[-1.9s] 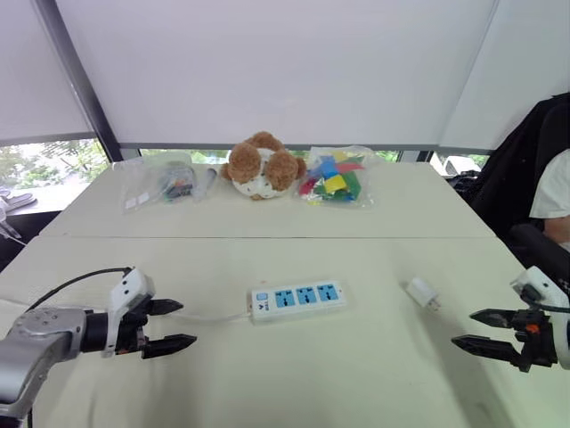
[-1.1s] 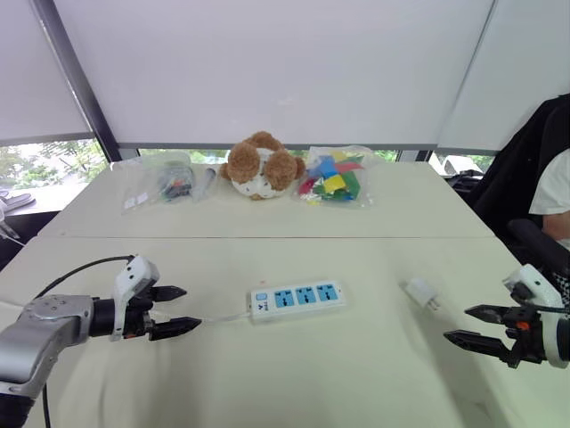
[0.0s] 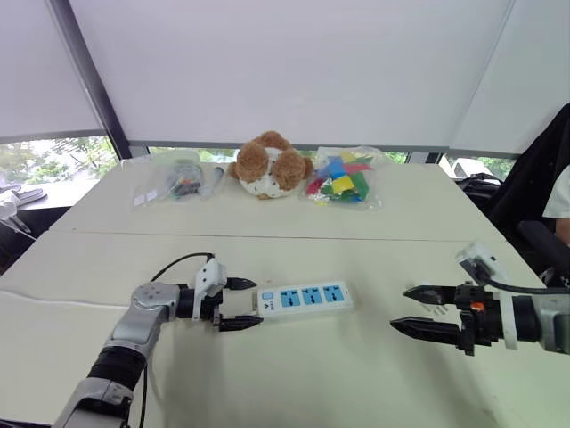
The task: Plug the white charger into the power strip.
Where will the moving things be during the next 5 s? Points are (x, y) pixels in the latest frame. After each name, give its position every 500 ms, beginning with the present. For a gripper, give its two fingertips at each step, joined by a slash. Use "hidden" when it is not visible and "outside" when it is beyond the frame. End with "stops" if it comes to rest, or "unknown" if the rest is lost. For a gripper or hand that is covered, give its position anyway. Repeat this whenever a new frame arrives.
white charger: (429, 297) (429, 297) (431, 298) (431, 298) (432, 298) (433, 297) (417, 288) (344, 253) (328, 257) (326, 270) (324, 283)
white and blue power strip: (305, 300) (304, 300) (306, 301) (306, 302) (306, 303) (306, 303) (305, 302) (305, 301) (302, 301) (297, 302) (292, 303)
left gripper: (265, 319)/(258, 284) (281, 319)/(271, 288) (286, 324)/(272, 294) (288, 326)/(272, 295) (289, 328)/(273, 297) (289, 329)/(273, 298) (287, 327)/(273, 295) (277, 315)/(273, 282) (272, 314)/(271, 281) (268, 317)/(267, 283) (265, 319)/(264, 285)
right gripper: (389, 322)/(403, 293) (400, 319)/(415, 290) (421, 277)/(444, 256) (421, 287)/(438, 272) (421, 297)/(432, 287) (421, 300)/(430, 292) (403, 289)/(414, 280) (334, 253)/(347, 241) (319, 257)/(331, 244) (317, 271)/(328, 257) (315, 284)/(325, 271)

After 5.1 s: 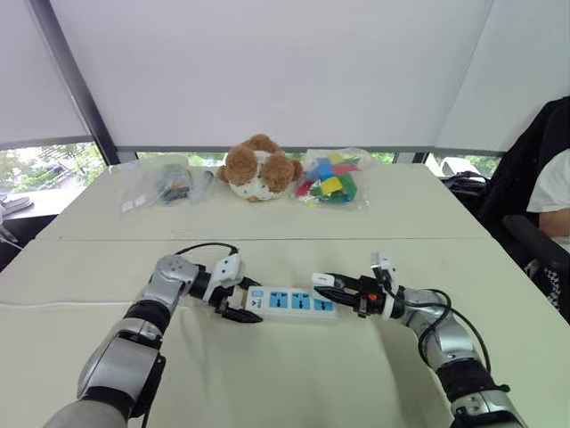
left gripper: (264, 320)/(263, 286) (261, 324)/(259, 290) (260, 327)/(257, 292) (260, 331)/(257, 296) (261, 331)/(258, 297) (263, 330)/(260, 295) (265, 328)/(262, 293) stops
right gripper: (313, 288)/(323, 274) (311, 293)/(318, 277) (309, 297)/(314, 280) (309, 300)/(315, 283) (313, 306)/(318, 285) (319, 315)/(324, 286) (325, 324)/(329, 288) (322, 296)/(325, 278) stops

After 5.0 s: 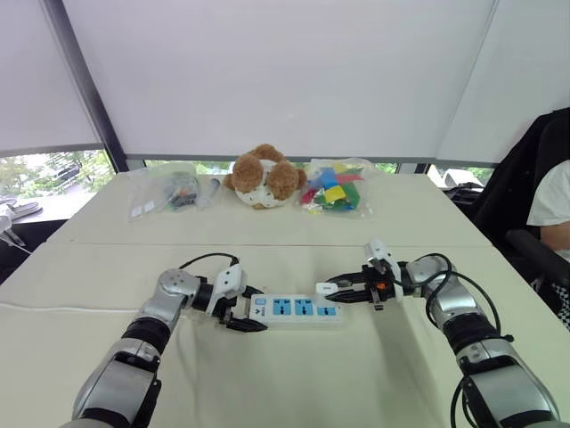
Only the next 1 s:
right gripper: (324, 297)/(325, 282) (329, 310)/(330, 279) (375, 324)/(377, 290)

